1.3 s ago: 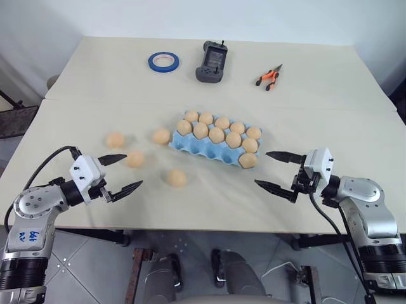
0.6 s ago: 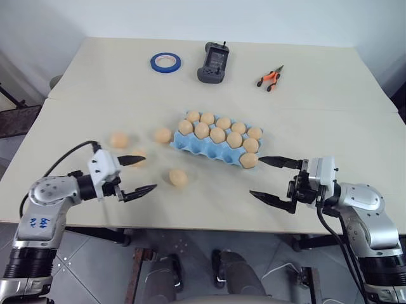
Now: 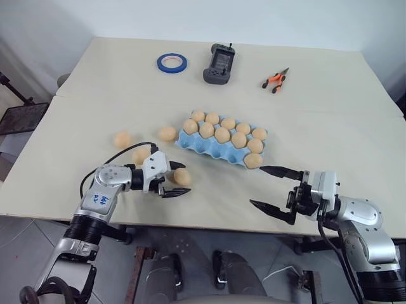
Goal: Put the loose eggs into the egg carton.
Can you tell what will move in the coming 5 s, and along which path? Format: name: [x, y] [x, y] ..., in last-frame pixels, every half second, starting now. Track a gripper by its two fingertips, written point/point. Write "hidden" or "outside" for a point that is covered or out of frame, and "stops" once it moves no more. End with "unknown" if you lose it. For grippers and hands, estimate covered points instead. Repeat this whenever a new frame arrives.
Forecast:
brown egg: [182, 177] [204, 168] [227, 159] [242, 154] [240, 155] [241, 157] [240, 157] stops
brown egg: [141, 156] [143, 155] [145, 155] [147, 155] [147, 155] [147, 155] [146, 156] [156, 158] [196, 151] [219, 149] [220, 150]
brown egg: [122, 140] [125, 139] [128, 138] [130, 137] [130, 137] [132, 137] [132, 137] [125, 135] [124, 134] [128, 136] [129, 139]
left gripper: [187, 166]/[192, 189] [208, 157]/[214, 180] [230, 149]/[236, 170] [249, 140]/[256, 163] [198, 148]/[208, 175] [148, 154]/[166, 174] [128, 149]/[151, 163] [158, 146]/[171, 157] [203, 143]/[210, 154] [217, 137]/[227, 156] [185, 134]/[199, 156]
right gripper: [259, 168]/[249, 200] [260, 166]/[247, 197] [261, 165]/[246, 194] [262, 163]/[244, 191] [255, 162]/[240, 191] [247, 161]/[235, 192] [243, 161]/[232, 193] [245, 162]/[233, 193] [250, 162]/[236, 191] [254, 162]/[238, 191] [252, 159]/[237, 188]

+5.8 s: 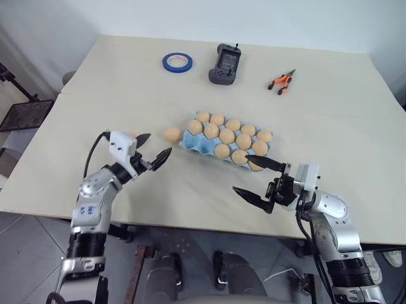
brown egg: [173, 134] [172, 131] [176, 129] [189, 133] [205, 141] stops
brown egg: [129, 139] [130, 139] [130, 139] [130, 139] [130, 139] [130, 139] [130, 139] [130, 140] [128, 140] [151, 138] [175, 137]
left gripper: [151, 134]/[173, 147] [161, 117]/[181, 129] [171, 126]/[183, 132] [184, 128]/[195, 137] [202, 133]/[212, 147] [177, 131]/[192, 149] [132, 137]/[154, 151] [101, 139]/[126, 149] [123, 133]/[144, 140] [150, 130]/[167, 141] [176, 127]/[189, 141]

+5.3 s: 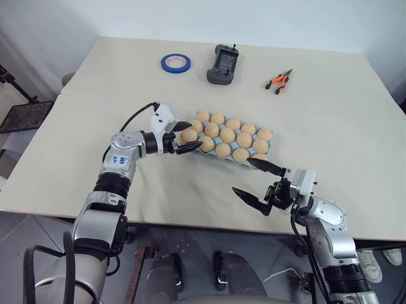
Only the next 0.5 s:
left gripper: [192, 125]/[203, 142] [141, 140]/[154, 163]

